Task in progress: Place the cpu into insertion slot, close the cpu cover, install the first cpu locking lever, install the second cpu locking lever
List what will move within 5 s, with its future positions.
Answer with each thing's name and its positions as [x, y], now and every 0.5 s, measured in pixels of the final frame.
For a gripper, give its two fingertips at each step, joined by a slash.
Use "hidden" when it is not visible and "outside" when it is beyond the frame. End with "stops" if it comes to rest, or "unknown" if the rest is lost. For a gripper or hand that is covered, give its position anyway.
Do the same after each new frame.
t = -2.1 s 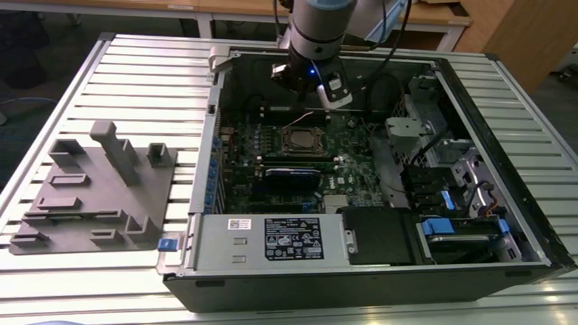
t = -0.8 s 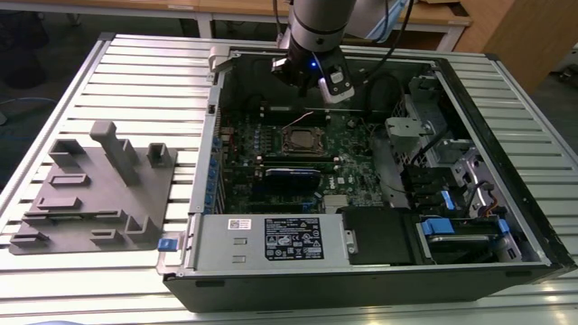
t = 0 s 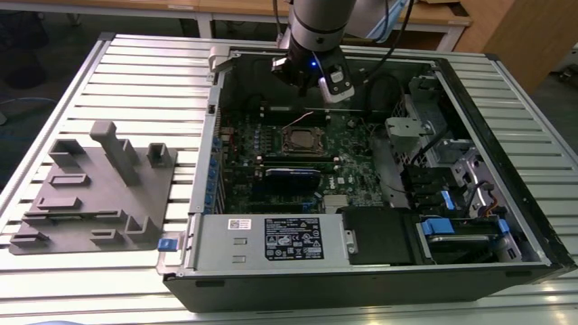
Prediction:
gripper: [302, 98]/[302, 98] [302, 101]/[302, 101] [303, 106]/[302, 106] [303, 107]/[302, 107] [303, 107]/[302, 107] [302, 109]/[302, 109] [302, 112]/[302, 112] [302, 115]/[302, 115] stops

